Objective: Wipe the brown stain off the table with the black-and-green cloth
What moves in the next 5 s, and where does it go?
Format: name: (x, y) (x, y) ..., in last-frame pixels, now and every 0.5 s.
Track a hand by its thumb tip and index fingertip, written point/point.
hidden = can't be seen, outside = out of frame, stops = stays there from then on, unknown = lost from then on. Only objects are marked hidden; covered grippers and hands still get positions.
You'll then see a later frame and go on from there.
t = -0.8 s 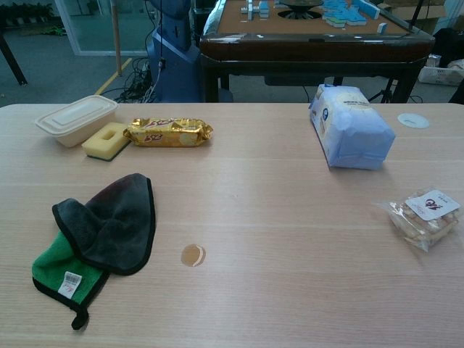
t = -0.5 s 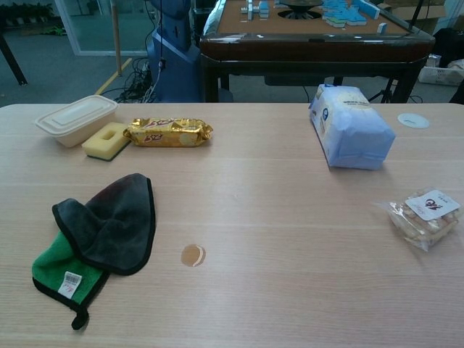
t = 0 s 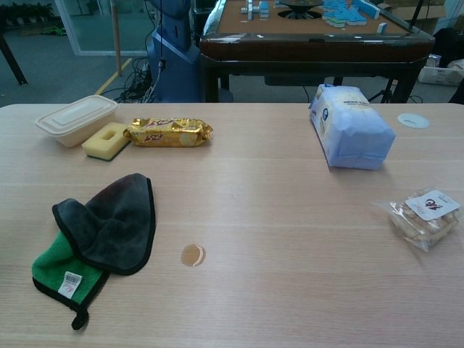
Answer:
black-and-green cloth: (99, 241) (99, 241) (99, 241) (101, 241) (103, 241) (135, 245) (186, 270) (179, 250) (159, 236) (166, 263) (183, 293)
grey five-fingered robot hand: outside (40, 234)/(112, 170) (52, 238)/(119, 181) (71, 241)/(128, 194) (84, 235)/(109, 205) (117, 233)/(123, 210) (174, 261)/(181, 233) (168, 244)/(172, 222) (150, 232)/(152, 214) (154, 258)/(162, 239) (167, 285)/(181, 265)

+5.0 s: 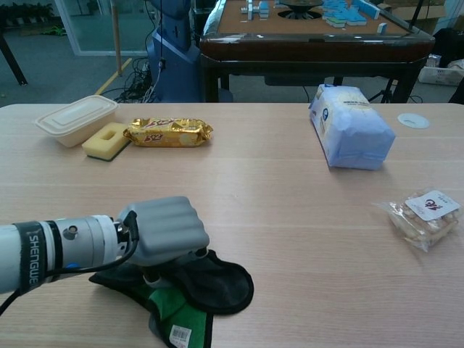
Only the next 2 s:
black-and-green cloth: (183, 293) (142, 235) (102, 196) (107, 194) (107, 194)
grey five-fingered robot hand: (167, 285)/(181, 265) (130, 231)/(140, 214) (96, 190)/(101, 170) (102, 178)/(138, 125) (31, 160)/(57, 91)

